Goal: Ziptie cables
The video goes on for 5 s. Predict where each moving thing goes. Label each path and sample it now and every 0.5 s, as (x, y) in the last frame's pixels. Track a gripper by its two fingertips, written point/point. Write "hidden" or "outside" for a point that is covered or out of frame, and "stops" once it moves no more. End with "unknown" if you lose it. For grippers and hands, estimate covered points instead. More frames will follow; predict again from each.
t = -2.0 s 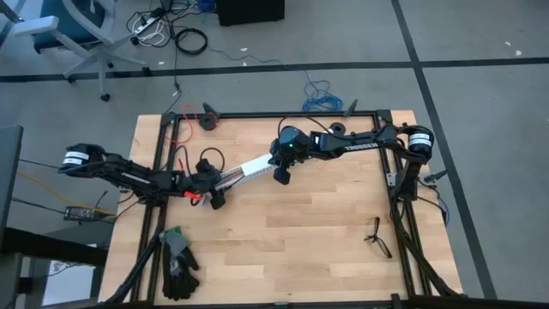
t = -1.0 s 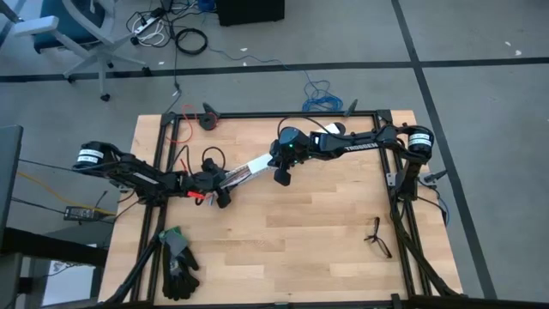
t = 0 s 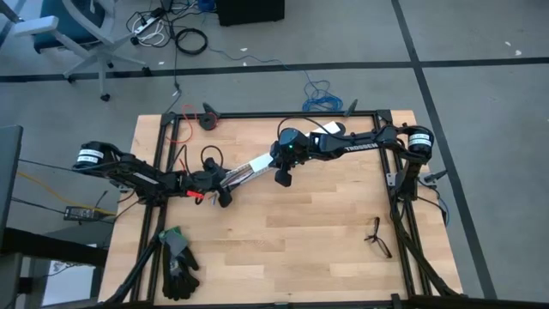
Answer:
robot's right gripper: (269, 166)/(269, 166) (269, 166)/(269, 166) (269, 166)/(269, 166) (269, 167)/(269, 167) (269, 167)/(269, 167) (275, 157)/(275, 157) (279, 154)/(279, 154) (253, 170)/(253, 170) (278, 156)/(278, 156) (252, 157)/(252, 157) (253, 177)/(253, 177)

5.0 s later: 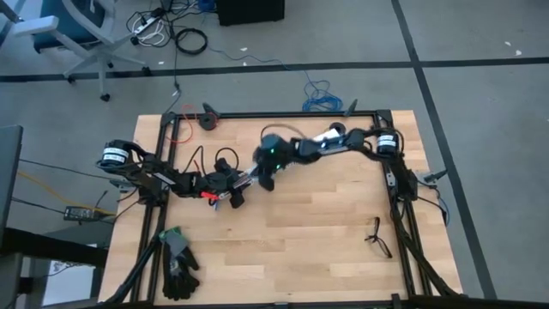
white duct cover: (293, 153) (293, 152) (289, 153) (287, 153) (287, 152) (285, 152) (283, 153) (284, 153) (284, 153) (279, 155) (277, 158)
robot's left gripper: (245, 172)/(251, 183) (245, 173)/(251, 184) (245, 172)/(251, 183) (244, 171)/(250, 183) (245, 171)/(253, 185) (239, 171)/(247, 185) (234, 176)/(242, 190) stops
robot's right gripper: (253, 177)/(253, 177) (275, 151)/(275, 151) (248, 175)/(248, 175) (256, 164)/(256, 164) (257, 164)/(257, 164) (258, 165)/(258, 165) (263, 164)/(263, 164) (265, 167)/(265, 167) (268, 164)/(268, 164) (249, 181)/(249, 181) (249, 165)/(249, 165)

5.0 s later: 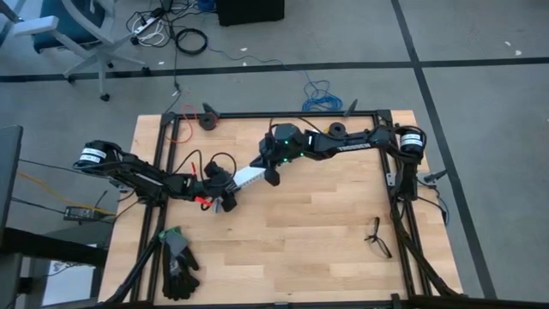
white duct cover: (277, 158) (277, 158) (277, 158) (276, 159) (276, 158) (275, 157) (273, 158) (272, 158) (270, 159) (269, 159) (266, 161)
robot's left gripper: (235, 176)/(241, 188) (234, 174)/(242, 190) (223, 182)/(232, 197) (225, 182)/(234, 197) (227, 184)/(233, 194) (228, 184)/(233, 193) (229, 184)/(234, 192) (229, 184)/(234, 192) (229, 184)/(235, 192) (228, 183)/(236, 196) (219, 182)/(227, 194)
robot's right gripper: (249, 165)/(249, 165) (252, 164)/(252, 164) (254, 166)/(254, 166) (254, 167)/(254, 167) (254, 168)/(254, 168) (264, 169)/(264, 169) (245, 175)/(245, 175) (253, 177)/(253, 177) (244, 176)/(244, 176) stops

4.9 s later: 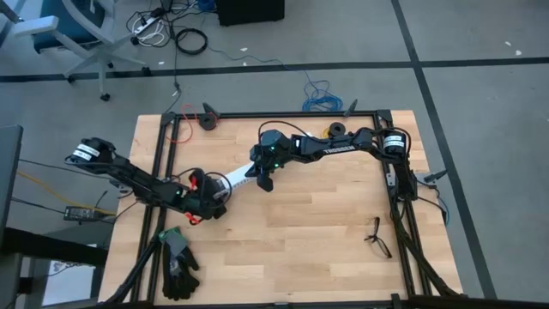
robot's right gripper: (245, 176)/(245, 176) (246, 175)/(246, 175) (246, 176)/(246, 176) (247, 177)/(247, 177) (250, 171)/(250, 171) (237, 184)/(237, 184) (256, 169)/(256, 169) (230, 186)/(230, 186) (257, 170)/(257, 170) (233, 180)/(233, 180) (239, 181)/(239, 181)

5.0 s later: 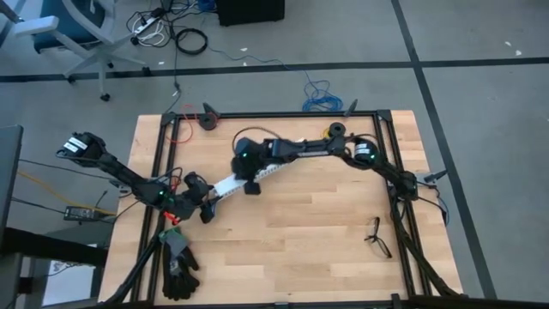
robot's right gripper: (239, 181)/(239, 181) (228, 181)/(228, 181) (240, 183)/(240, 183) (229, 183)/(229, 183) (229, 183)/(229, 183) (237, 174)/(237, 174) (225, 188)/(225, 188) (238, 175)/(238, 175) (226, 185)/(226, 185) (226, 181)/(226, 181) (234, 164)/(234, 164)

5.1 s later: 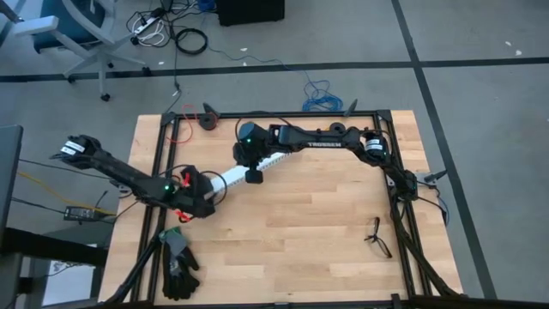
robot's left gripper: (212, 180)/(219, 195) (208, 167)/(218, 181) (211, 163)/(221, 178) (224, 166)/(232, 182) (219, 161)/(226, 177) (209, 150)/(217, 164) stops
robot's right gripper: (236, 165)/(236, 165) (248, 170)/(248, 170) (261, 166)/(261, 166) (297, 171)/(297, 171) (307, 174)/(307, 174) (317, 161)/(317, 161) (331, 158)/(331, 158) (331, 159)/(331, 159) (334, 162)/(334, 162) (344, 158)/(344, 158) (341, 169)/(341, 169)

